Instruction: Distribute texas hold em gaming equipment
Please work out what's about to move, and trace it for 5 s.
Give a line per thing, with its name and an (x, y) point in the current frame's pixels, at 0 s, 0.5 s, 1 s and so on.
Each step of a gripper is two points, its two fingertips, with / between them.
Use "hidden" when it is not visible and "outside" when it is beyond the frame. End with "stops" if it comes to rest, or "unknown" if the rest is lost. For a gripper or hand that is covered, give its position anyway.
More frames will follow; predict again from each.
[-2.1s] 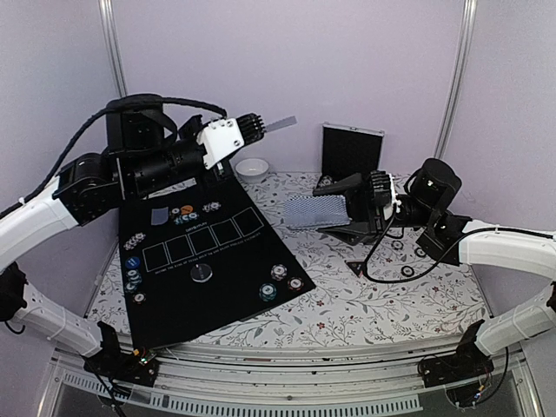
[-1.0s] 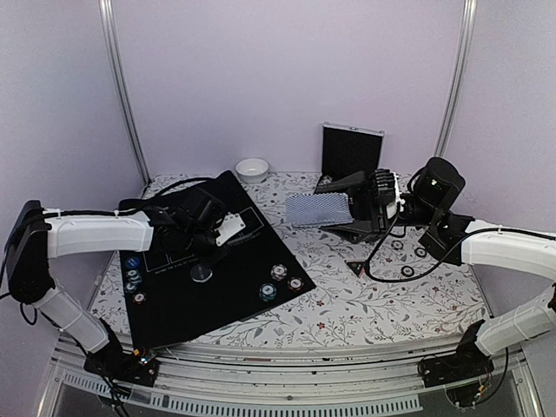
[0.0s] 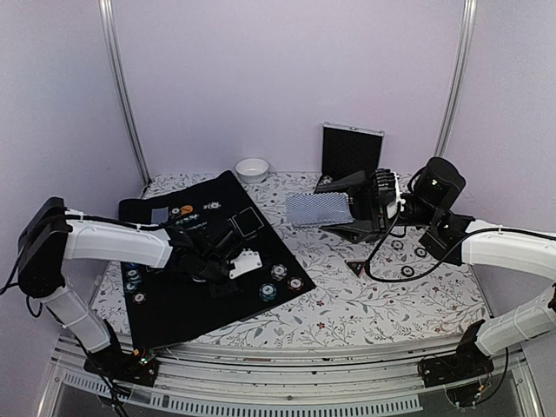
blue-backed playing card: hidden hidden hidden (319, 208) (319, 208) (319, 208) (320, 208) (321, 206) (321, 203) (301, 170) (229, 98)
robot's left gripper: (234, 272)/(240, 291) (236, 201)/(242, 221) (280, 192)/(279, 219) (280, 213)/(280, 222) (280, 195)/(281, 209) (285, 199)/(285, 216) (288, 200)/(288, 212) (291, 197)/(291, 209) (300, 191)/(301, 203) (300, 187)/(300, 187) (221, 110)/(221, 110)

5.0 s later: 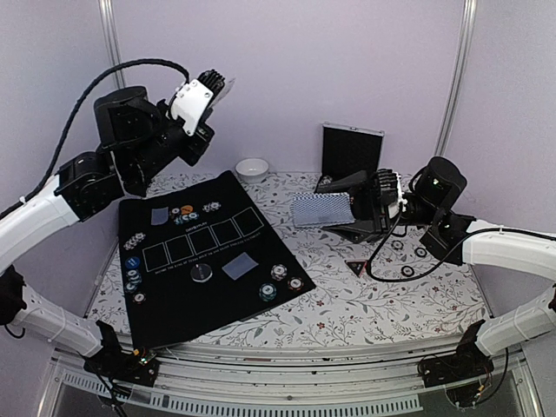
blue-backed playing card: (222, 92) hidden hidden (136, 283) (138, 285) stops
robot's left gripper: (211, 112)/(211, 112) (165, 234)/(165, 234) (136, 278)/(136, 278) (140, 285)/(140, 285) (145, 280)/(156, 286) (185, 192)/(205, 197) (281, 173)/(282, 213) (302, 185)/(286, 250) (316, 212)/(299, 260) (306, 204)/(295, 245) (300, 207)/(296, 229)

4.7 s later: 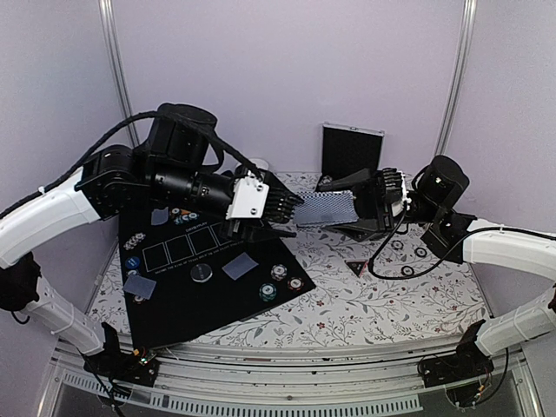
blue-backed playing card: (325, 208) (324, 207) (323, 206) (321, 205) (321, 204) (321, 204) (324, 204) (331, 178) (280, 104) (222, 55) hidden
robot's left gripper: (302, 204)/(295, 235) (298, 210)/(295, 224) (292, 208)/(291, 213) (294, 205)/(292, 218) (294, 199)/(289, 228) (292, 207)/(289, 219) (294, 208)/(294, 208) (305, 198)/(305, 198) (269, 103)/(269, 103) (176, 94)/(176, 94) (157, 170)/(157, 170)

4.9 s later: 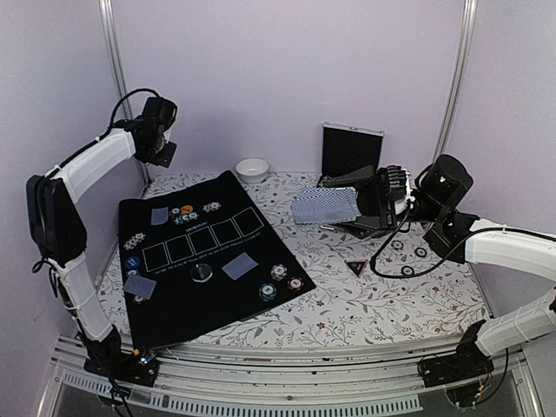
robot's left gripper: (157, 155)/(157, 155) (160, 191)/(160, 191) (159, 204)/(159, 204) (162, 210)/(162, 210) (165, 212)/(165, 212) (165, 211)/(165, 211) (166, 216)/(166, 216) (168, 217)/(168, 217) (160, 210)/(172, 220) (193, 158)/(212, 174) (256, 139)/(257, 198)

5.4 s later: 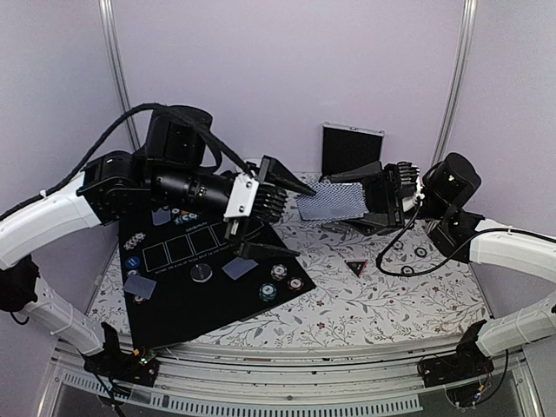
blue-backed playing card: (332, 202) (332, 202) (332, 201) (333, 201) (334, 199) (335, 198) (336, 197) (338, 196) (340, 193) (310, 113) (270, 87)
robot's left gripper: (314, 194)/(299, 253) (318, 209)/(306, 254) (307, 196)/(302, 228) (309, 197)/(306, 222) (306, 191)/(303, 217) (309, 184)/(308, 205) (311, 181)/(312, 202) (309, 189)/(308, 202) (314, 190)/(314, 190) (283, 119)/(283, 119) (227, 130)/(227, 130)

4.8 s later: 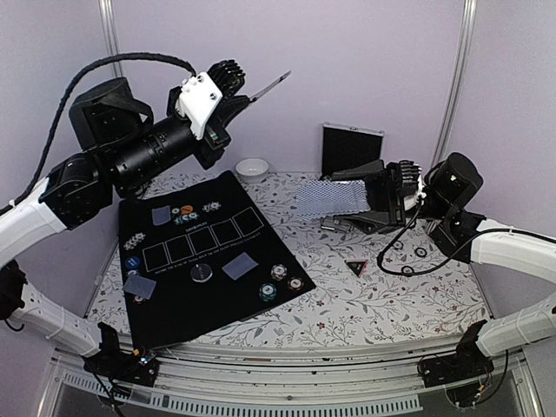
blue-backed playing card: (270, 87) hidden hidden hidden (240, 261) stops
robot's left gripper: (247, 101)/(247, 101) (223, 229)/(223, 229) (226, 254)/(226, 254) (233, 259)/(233, 259) (234, 265)/(234, 265) (234, 267)/(234, 267) (232, 264)/(235, 277) (236, 222)/(245, 247) (281, 178)/(286, 218) (300, 196)/(301, 230) (299, 188)/(301, 220)

